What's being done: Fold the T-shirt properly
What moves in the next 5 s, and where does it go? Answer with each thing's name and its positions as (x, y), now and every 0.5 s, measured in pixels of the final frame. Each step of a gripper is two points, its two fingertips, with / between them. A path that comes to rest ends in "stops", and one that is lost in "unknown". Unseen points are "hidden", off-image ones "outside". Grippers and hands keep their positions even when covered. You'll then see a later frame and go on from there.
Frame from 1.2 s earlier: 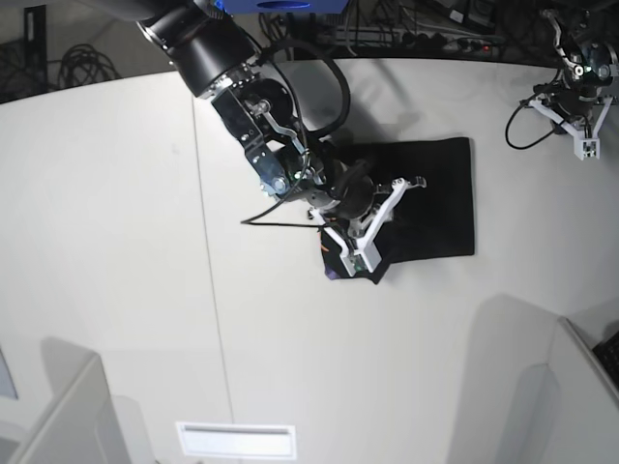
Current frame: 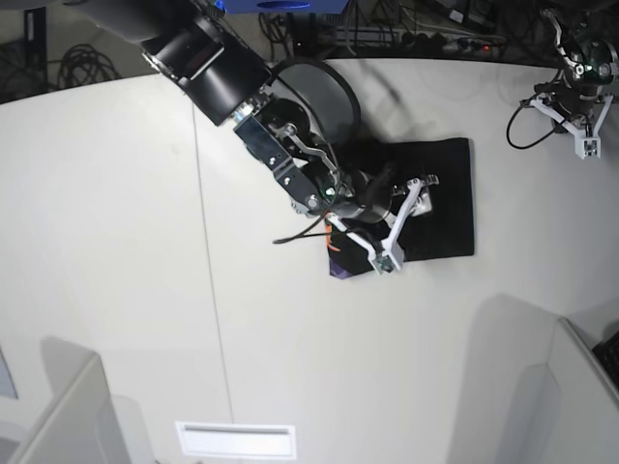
black T-shirt: (399, 205) (399, 204) (396, 200) (396, 200) (396, 200) (396, 200) (391, 199) (373, 191) (364, 181) (337, 168) (322, 166)
robot's left gripper: (556, 132)/(556, 132) (553, 131)/(553, 131) (552, 133)/(552, 133) (537, 168)/(512, 169) (510, 189)/(473, 196) (474, 203)/(440, 211) (434, 200)/(430, 200) (425, 202)/(420, 200) (398, 221)/(394, 216) (354, 225)/(352, 219) (319, 228)/(318, 222)
robot's right gripper: (429, 217)/(392, 228) (477, 212)/(442, 229) (454, 259)/(419, 273) (312, 249)/(312, 249) (299, 226)/(299, 226) (302, 221)/(302, 221) (280, 194)/(280, 194) (183, 208)/(183, 207) (160, 205)/(160, 205) (123, 195)/(123, 195) (102, 192)/(102, 191)

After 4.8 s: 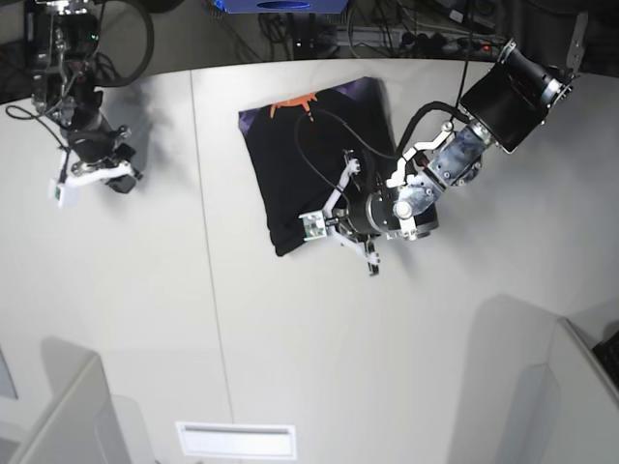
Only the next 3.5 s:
black T-shirt: (324, 163) (318, 171) (313, 166) (316, 177) stops
robot's left gripper: (327, 221)/(326, 215) (311, 223)/(311, 217) (302, 216)/(302, 210) (302, 260)/(304, 215) (321, 360)/(297, 294) (414, 272)/(414, 272) (406, 107)/(406, 107) (396, 0)/(396, 0)
robot's right gripper: (119, 197)/(118, 197) (102, 183)/(102, 182) (107, 182)/(106, 182) (120, 186)/(120, 185) (117, 192)/(117, 192) (123, 184)/(122, 184) (127, 107)/(127, 107) (155, 23)/(155, 23)

